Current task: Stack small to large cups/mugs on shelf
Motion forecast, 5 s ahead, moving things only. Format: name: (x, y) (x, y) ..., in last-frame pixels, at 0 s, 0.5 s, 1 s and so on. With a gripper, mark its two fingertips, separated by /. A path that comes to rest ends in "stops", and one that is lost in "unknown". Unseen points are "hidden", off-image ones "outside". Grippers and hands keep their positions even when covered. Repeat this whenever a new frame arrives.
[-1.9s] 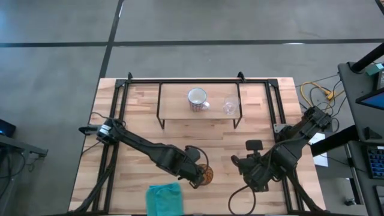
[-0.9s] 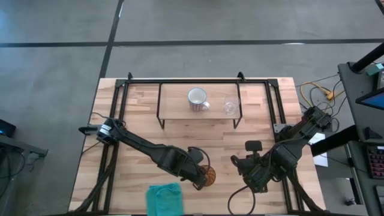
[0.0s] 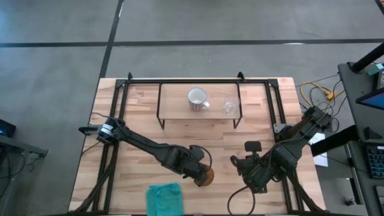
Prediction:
amber glass tumbler: (204, 176) (198, 164) (182, 134) (169, 106) (168, 100) (168, 97) stops
robot's left gripper: (197, 167)/(199, 169) (196, 156)/(196, 156) (175, 124)/(175, 124) (164, 96)/(164, 96) (159, 84)/(159, 84) (165, 86)/(165, 86) (167, 85)/(168, 87) (169, 76)/(170, 78) (152, 67)/(153, 69) (138, 82)/(139, 85) (132, 83)/(133, 85)
robot's right gripper: (245, 171)/(245, 167) (245, 170)/(244, 166) (240, 164)/(240, 160) (228, 155)/(228, 151) (221, 148)/(222, 145) (218, 148)/(219, 145) (218, 147)/(219, 144) (218, 147)/(219, 144) (219, 148)/(220, 145) (235, 152)/(235, 148) (250, 150)/(250, 146)

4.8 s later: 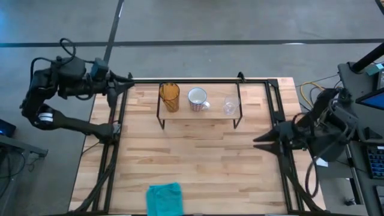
robot's left gripper: (133, 80)/(134, 82) (132, 97)/(131, 99) (128, 109)/(128, 112) (130, 118)/(129, 120) (140, 127)/(139, 129) (148, 130)/(147, 132) stops
robot's right gripper: (252, 145)/(252, 141) (252, 156)/(251, 152) (265, 168)/(262, 164) (269, 163)/(266, 160) (265, 161)/(262, 158) (260, 155)/(257, 152) (257, 156)/(255, 154) (252, 151)/(251, 148) (250, 145)/(249, 142) (253, 143)/(252, 140) (263, 155)/(260, 152)

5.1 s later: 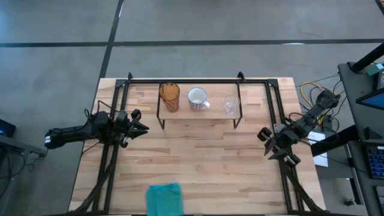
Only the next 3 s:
robot's right gripper: (267, 158)/(264, 155) (262, 163)/(260, 160) (264, 171)/(261, 168) (265, 171)/(262, 169) (260, 172)/(258, 170) stops

